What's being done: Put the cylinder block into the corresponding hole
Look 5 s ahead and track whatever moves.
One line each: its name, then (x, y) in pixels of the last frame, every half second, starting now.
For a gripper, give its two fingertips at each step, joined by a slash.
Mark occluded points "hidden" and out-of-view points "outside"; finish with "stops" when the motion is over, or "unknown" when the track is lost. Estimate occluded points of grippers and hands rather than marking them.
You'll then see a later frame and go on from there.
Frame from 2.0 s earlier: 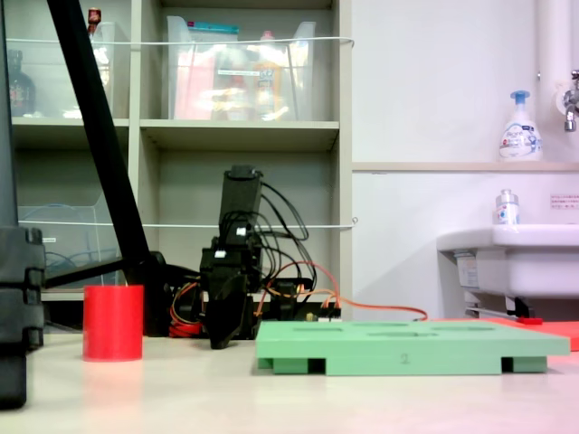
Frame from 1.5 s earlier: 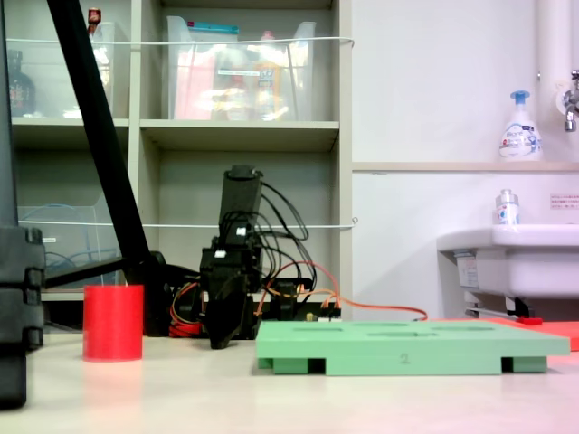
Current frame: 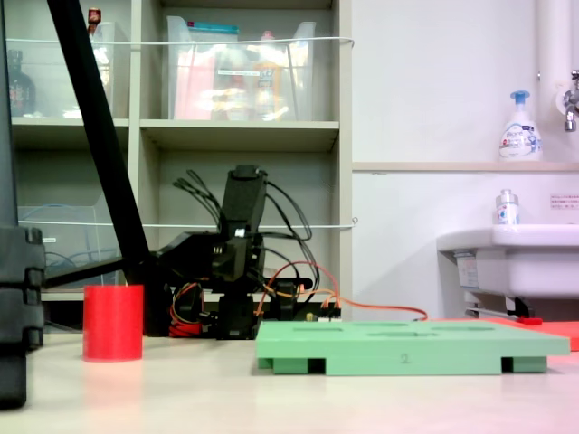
red cylinder block: (113, 323) (113, 323) (113, 323) (113, 323) (112, 323) (104, 324) (75, 327) (75, 327) (75, 327) (64, 329) (59, 330)
black robot gripper: (216, 250)/(152, 258) (211, 266)/(136, 274) (191, 300)/(120, 300) (157, 339)/(95, 324) (133, 344)/(77, 333) (134, 343)/(80, 338) (141, 336)/(106, 332) (119, 286)/(93, 300) (101, 286)/(77, 306) (99, 294)/(81, 308) (95, 300)/(75, 309)

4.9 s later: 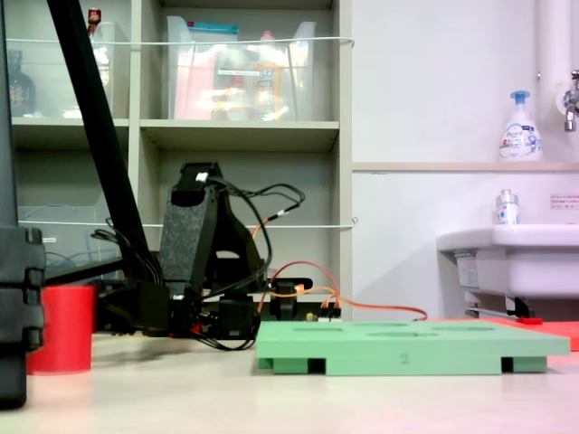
red cylinder block: (59, 330) (59, 330) (58, 330) (59, 327) (75, 323) (120, 291) (220, 214) (329, 214) (371, 253) (371, 288) (384, 294)
black robot gripper: (98, 299)/(80, 309) (86, 302)/(59, 309) (75, 306)/(42, 310) (73, 310)/(40, 311) (92, 309)/(54, 309) (138, 278)/(86, 283) (250, 209)/(182, 213) (360, 208)/(302, 210) (401, 245)/(354, 245) (401, 280)/(354, 281) (413, 289)/(369, 289)

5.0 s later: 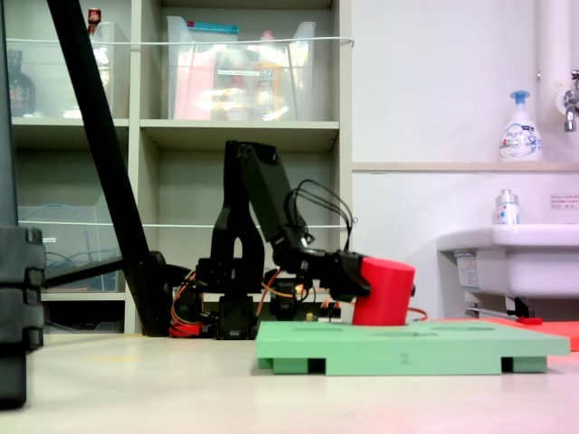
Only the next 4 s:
red cylinder block: (384, 294) (380, 306) (378, 319) stops
black robot gripper: (413, 289)/(369, 289) (401, 291)/(358, 302) (378, 291)/(336, 315) (330, 254)/(278, 267) (250, 252)/(239, 244) (226, 348)/(224, 346) stops

